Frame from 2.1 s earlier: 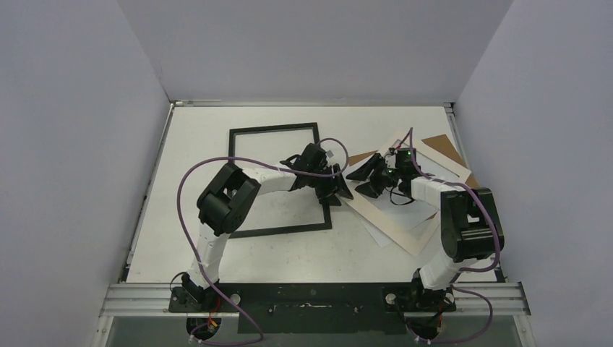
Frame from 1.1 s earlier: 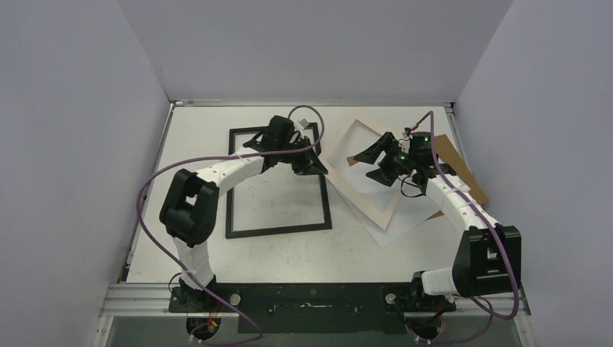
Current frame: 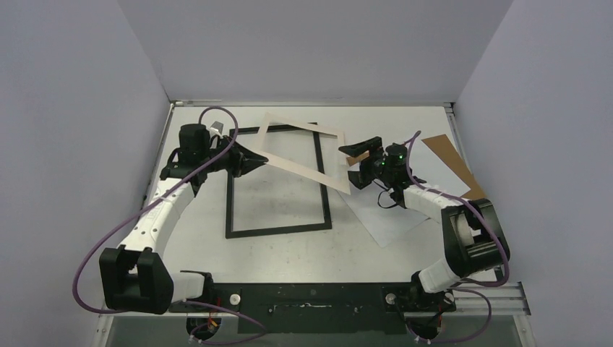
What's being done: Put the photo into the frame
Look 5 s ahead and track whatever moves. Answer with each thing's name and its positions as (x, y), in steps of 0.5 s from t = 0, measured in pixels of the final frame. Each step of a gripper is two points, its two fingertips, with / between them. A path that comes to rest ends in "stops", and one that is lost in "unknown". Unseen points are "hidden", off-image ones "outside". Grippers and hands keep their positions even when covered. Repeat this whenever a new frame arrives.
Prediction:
cream mat border: (303, 146) (302, 154) (292, 175) (290, 174) (283, 172) (279, 176) stops
robot's left gripper: (266, 160)/(267, 158) (262, 172)/(263, 168) (226, 191)/(242, 177) (216, 198)/(232, 184) (217, 198)/(230, 189) (221, 195)/(231, 187) (222, 195)/(232, 188) (220, 196)/(230, 187) (215, 186)/(228, 176) (232, 185)/(244, 175) (250, 199)/(260, 192)
robot's right gripper: (341, 148)/(344, 171) (336, 159)/(336, 161) (323, 171)/(324, 172) (324, 167)/(326, 168) (315, 167)/(316, 167) (310, 174)/(312, 175) (306, 177)/(310, 179) (301, 174)/(316, 182) (308, 173)/(325, 179) (312, 184)/(328, 187) (300, 214)/(310, 215)

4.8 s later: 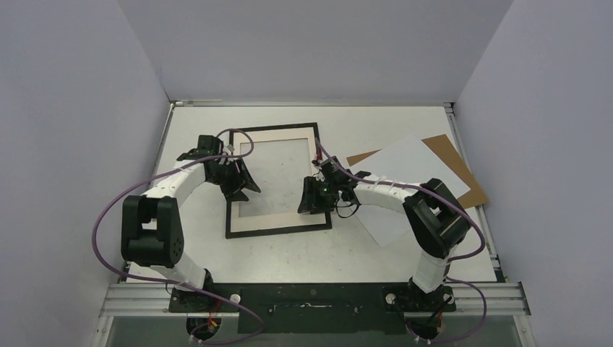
robot's left gripper: (249, 198)/(259, 190) (252, 201)/(263, 194) (252, 196)/(263, 189) (263, 167)/(276, 160) (322, 158)/(338, 158) (339, 164)/(354, 166) (339, 170)/(353, 172) (340, 182)/(353, 180) (343, 190)/(356, 184) (342, 188)/(355, 180) (344, 184)/(355, 176)
robot's right gripper: (300, 210)/(311, 211) (299, 214)/(310, 213) (300, 201)/(313, 200) (365, 162)/(384, 171) (405, 202)/(422, 219) (401, 221)/(416, 242) (392, 216)/(405, 239) (385, 208)/(395, 230) (381, 204)/(391, 227) (385, 203)/(396, 226) (380, 208)/(399, 228)

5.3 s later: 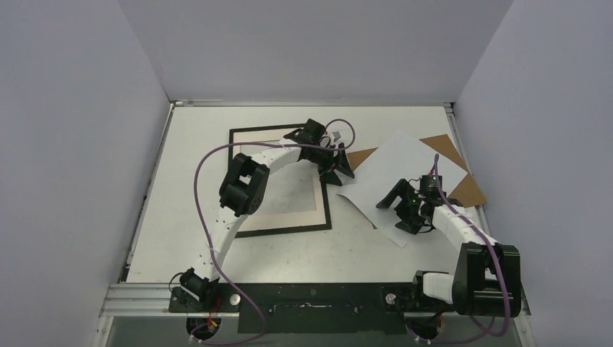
sunset photo with white back: (401, 186) (401, 186) (402, 187) (404, 190) (404, 190) (402, 188) (402, 185) (398, 179) (387, 167) (373, 160) (363, 157)
robot's left gripper: (341, 184)/(353, 177) (334, 183)/(347, 178) (331, 194)/(348, 190) (344, 199)/(359, 196) (359, 189)/(369, 187) (353, 191)/(364, 191) (349, 189)/(360, 188) stops
robot's right gripper: (377, 206)/(397, 225) (378, 207)/(399, 225) (381, 204)/(398, 226) (379, 207)/(397, 227) (397, 218)/(418, 239) (389, 231)/(408, 254) (374, 215)/(385, 239) (374, 205)/(383, 225) (377, 192)/(389, 209) (383, 175)/(397, 191) (384, 170)/(399, 186)

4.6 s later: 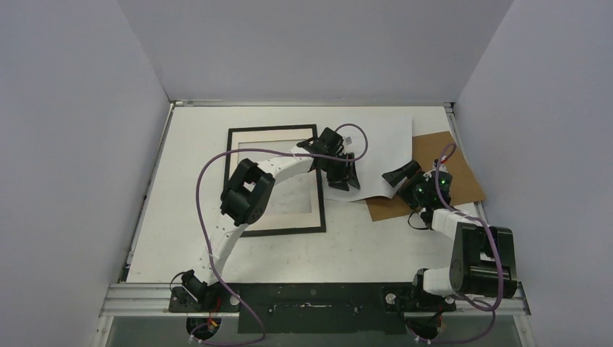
black picture frame: (273, 179) (273, 179) (272, 179) (267, 178) (262, 176) stops
cream mat border: (273, 179) (273, 179) (272, 179) (267, 178) (262, 176) stops
sunset photo with white back: (369, 159) (360, 156) (358, 155) (354, 155) (351, 155) (355, 150) (361, 142) (359, 141) (359, 137) (358, 134) (339, 131)
robot's left gripper: (348, 189)/(358, 187) (348, 189)/(357, 188) (344, 190)/(354, 188) (338, 187)/(347, 186) (334, 185)/(343, 184) (331, 182)/(344, 181) (314, 148)/(333, 146) (287, 124)/(308, 119) (265, 140)/(287, 133) (276, 139)/(299, 138) (269, 137)/(284, 119)
robot's right gripper: (384, 175)/(398, 191) (384, 167)/(399, 183) (383, 158)/(398, 173) (383, 160)/(393, 172) (385, 166)/(389, 173) (386, 171)/(387, 172) (388, 148)/(390, 149) (355, 144)/(357, 144) (365, 104)/(367, 105) (369, 106)/(371, 108) (350, 104)/(351, 106)

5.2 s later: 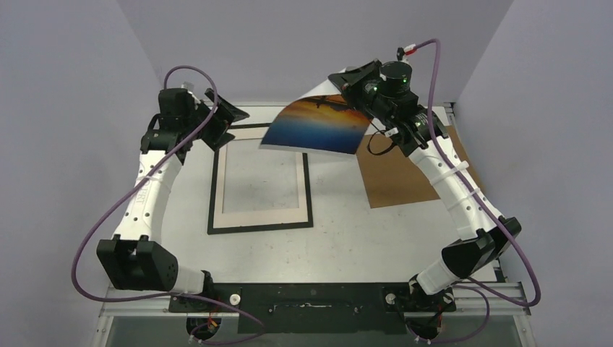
black picture frame: (261, 175) (261, 175) (261, 175) (264, 175) (281, 181) stops
cream mat border: (261, 175) (261, 175) (261, 175) (264, 174) (281, 180) stops
sunset photo with white back: (318, 119) (268, 100) (263, 99) (257, 99) (252, 100) (244, 104) (229, 116) (251, 142) (260, 171) (274, 176) (284, 178)
robot's left gripper: (234, 135)/(247, 114) (203, 160)/(221, 145) (202, 159)/(219, 147) (219, 155)/(226, 148) (234, 161)/(239, 154) (215, 163)/(222, 151) (198, 167)/(206, 153) (195, 174)/(204, 160) (198, 179)/(207, 164) (206, 181)/(216, 166) (216, 180)/(228, 164)
robot's right gripper: (330, 77)/(331, 79) (285, 63)/(286, 64) (274, 56)/(275, 58) (266, 59)/(266, 60) (261, 62)/(261, 64) (250, 68)/(251, 69) (242, 91)/(242, 92) (266, 142)/(267, 143) (293, 167)/(294, 168) (311, 188)/(313, 189) (322, 198)/(323, 199)

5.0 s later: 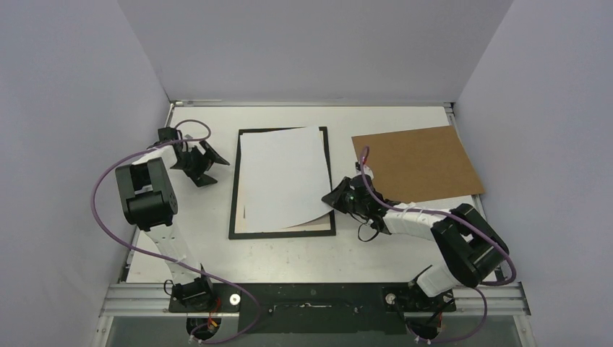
sunset photo with white back: (284, 178) (296, 177) (295, 178) (292, 178) (290, 177) (289, 177) (287, 175) (285, 175) (284, 174) (284, 170) (282, 164)
robot's left gripper: (216, 180)/(228, 164) (229, 191)/(242, 175) (232, 191)/(242, 179) (233, 191)/(243, 180) (234, 184)/(242, 175) (236, 183)/(241, 178) stops
robot's right gripper: (323, 198)/(325, 199) (331, 194)/(333, 195) (329, 197)/(330, 198) (319, 191)/(332, 199) (317, 176)/(321, 179) (315, 176)/(316, 177) (311, 164)/(311, 165) (306, 174)/(307, 175) (305, 172)/(307, 174) (302, 171)/(303, 171) (294, 156)/(295, 157)

